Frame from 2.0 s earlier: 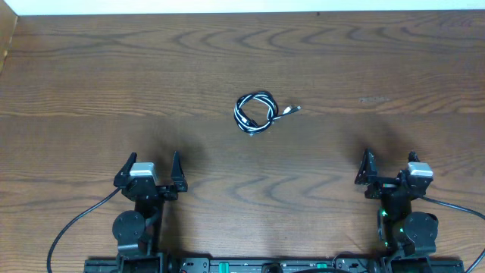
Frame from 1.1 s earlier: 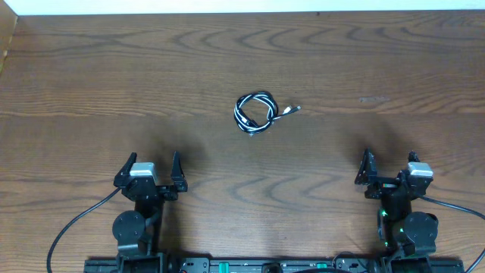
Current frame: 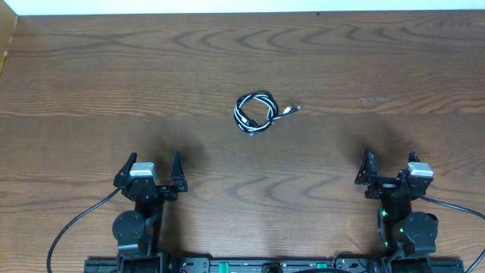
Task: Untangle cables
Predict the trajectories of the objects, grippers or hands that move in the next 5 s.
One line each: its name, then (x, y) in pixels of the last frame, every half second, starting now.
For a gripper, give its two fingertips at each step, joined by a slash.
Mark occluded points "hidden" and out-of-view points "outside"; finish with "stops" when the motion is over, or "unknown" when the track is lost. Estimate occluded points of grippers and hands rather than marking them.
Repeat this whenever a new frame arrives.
black cable: (258, 113) (258, 113) (258, 113) (258, 113) (258, 113) (258, 113) (258, 113) (258, 113) (262, 112) (265, 112) (269, 111)
white cable: (257, 113) (257, 113) (257, 113) (257, 113) (257, 113) (257, 113) (257, 113) (257, 113) (261, 113) (265, 112) (269, 112)
robot's left gripper: (137, 155)/(176, 154) (137, 155)/(176, 154) (148, 137)/(187, 142) (183, 95)/(218, 106) (214, 86)/(247, 91) (225, 103)/(243, 101) (237, 102)/(250, 98) (250, 85)/(264, 87) (259, 82)/(270, 94) (253, 89)/(261, 99) (260, 89)/(261, 90)
robot's right gripper: (368, 150)/(409, 153) (362, 151)/(402, 152) (361, 151)/(402, 151) (368, 123)/(413, 123) (352, 100)/(395, 98) (347, 102)/(385, 99) (344, 105)/(378, 105) (341, 107)/(373, 107) (341, 111)/(373, 112) stops

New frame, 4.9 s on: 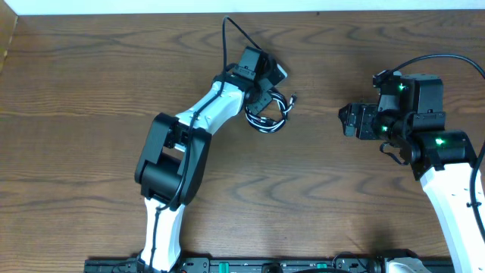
black cable: (268, 111) (276, 110) (293, 125) (293, 122) (293, 118) (304, 123) (309, 117) (292, 103) (296, 105) (290, 106) (286, 108)
white cable: (268, 112) (276, 112) (293, 127) (293, 124) (293, 121) (305, 125) (310, 119) (293, 108) (296, 110) (289, 112) (286, 114)
robot's left gripper: (260, 93)/(261, 94) (262, 88)/(264, 89) (279, 108)/(280, 108) (278, 116)/(279, 117) (280, 99)/(281, 99) (294, 104)/(295, 104) (293, 104)/(295, 104) (284, 96)/(285, 97) (289, 96)/(290, 96) stops
robot's right gripper: (341, 112)/(373, 113) (335, 103)/(366, 104) (327, 100)/(354, 101) (312, 107)/(324, 108) (307, 119)/(307, 119) (306, 120)/(306, 120) (308, 110)/(315, 111) (310, 98)/(323, 106) (302, 83)/(310, 95) (286, 87)/(293, 99) (282, 87)/(290, 101)

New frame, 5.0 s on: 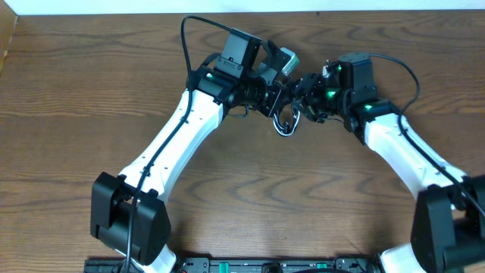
black cable: (286, 108) (292, 102) (266, 98) (269, 106) (272, 114) (274, 122) (275, 129) (277, 131) (279, 129) stops
white cable: (286, 114) (288, 112) (265, 106) (268, 113) (271, 119) (274, 125) (277, 130) (279, 132) (281, 130) stops
robot's left gripper: (291, 98)/(292, 99) (296, 90)/(297, 91) (272, 90)/(273, 90) (271, 101)/(272, 100) (277, 105)/(278, 104) (275, 104)/(275, 103) (235, 99)/(262, 87) (241, 114)/(263, 116) (253, 116)/(272, 120) (263, 113)/(280, 118) (267, 114)/(281, 119)
robot's right gripper: (282, 87)/(290, 101) (283, 106)/(285, 109) (305, 127)/(309, 129) (291, 129)/(307, 123) (287, 134)/(297, 119) (287, 126)/(287, 126) (290, 134)/(290, 134) stops

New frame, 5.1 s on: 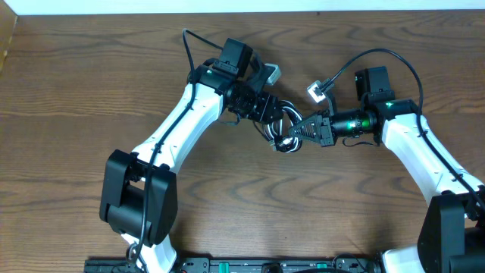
black cable: (282, 127) (286, 126) (283, 114) (281, 96) (281, 91) (282, 92) (258, 103) (261, 110) (265, 119) (262, 131) (262, 132)
white cable: (283, 126) (286, 126) (284, 114) (282, 97) (281, 93) (282, 94) (259, 104) (264, 108) (270, 119) (265, 130) (266, 129)
robot's left gripper: (270, 112)/(282, 116) (277, 112)/(288, 116) (275, 98)/(288, 101) (273, 88)/(285, 91) (277, 78)/(285, 81) (282, 82)/(283, 82) (262, 96)/(263, 96) (262, 103)/(263, 103) (269, 112)/(270, 112) (266, 121)/(267, 121) (265, 122)/(266, 122)
robot's right gripper: (290, 131)/(290, 131) (290, 131)/(290, 131) (287, 120)/(287, 120) (284, 103)/(284, 103) (284, 102)/(284, 102) (288, 100)/(288, 100) (315, 110)/(325, 113) (297, 110)/(310, 110) (289, 114)/(299, 115) (287, 115)/(301, 113) (273, 125)/(284, 120)

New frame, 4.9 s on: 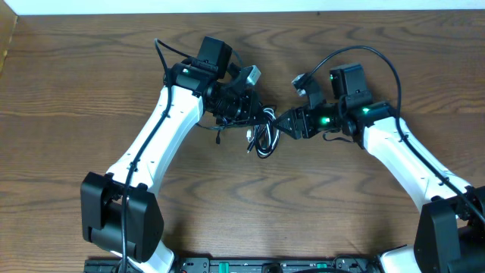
black cable: (261, 131) (268, 134) (270, 140) (266, 146) (266, 146) (265, 146) (261, 141) (259, 138) (261, 141) (274, 136) (316, 135)
white cable: (264, 130) (273, 129) (276, 134) (271, 143) (271, 143) (270, 141) (264, 133) (261, 127) (264, 127) (268, 118) (271, 118)
robot's left gripper: (265, 121)/(266, 121) (270, 127)/(271, 127) (266, 132)/(274, 130) (257, 130)/(267, 128) (250, 132)/(267, 132) (263, 139)/(264, 139) (270, 90)/(271, 91) (269, 88)/(271, 88) (269, 88)/(270, 88) (247, 82)/(249, 82) (163, 72)/(164, 71)
robot's right gripper: (274, 124)/(287, 118) (285, 122)/(291, 120) (313, 122)/(320, 123) (320, 122)/(332, 124) (317, 122)/(335, 126) (320, 121)/(340, 125) (298, 118)/(316, 118) (286, 119)/(301, 117) (280, 133)/(289, 131) (288, 132)/(288, 132) (374, 119)/(374, 119)

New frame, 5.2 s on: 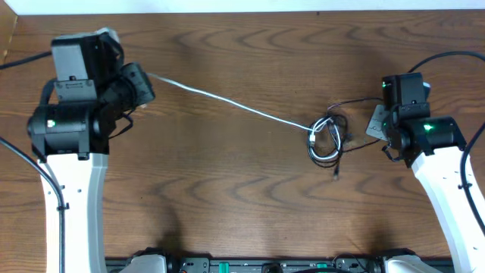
black cable: (337, 136) (340, 130) (341, 148) (352, 143) (352, 143) (352, 143) (352, 144) (342, 143) (319, 140) (292, 121) (287, 118)
white cable: (270, 122) (260, 121) (271, 136) (324, 132) (324, 132) (324, 132) (324, 132) (317, 136) (301, 143) (272, 128) (270, 127)
robot's left gripper: (138, 81)/(140, 80) (103, 96)/(105, 95) (128, 99)/(144, 92) (202, 102)/(229, 103) (293, 119)/(314, 130) (330, 115)/(348, 131) (327, 116)/(345, 132) (338, 126)/(344, 132) (312, 125)/(313, 126) (282, 103)/(284, 104) (284, 97)/(286, 98)
robot's right gripper: (391, 123)/(391, 123) (419, 126)/(419, 126) (398, 117)/(398, 117) (392, 119)/(392, 119) (396, 121)/(396, 121) (396, 123)/(396, 123) (396, 124)/(396, 124) (396, 124)/(396, 124) (398, 121)/(398, 121) (369, 103)/(380, 107) (301, 99)/(315, 98)

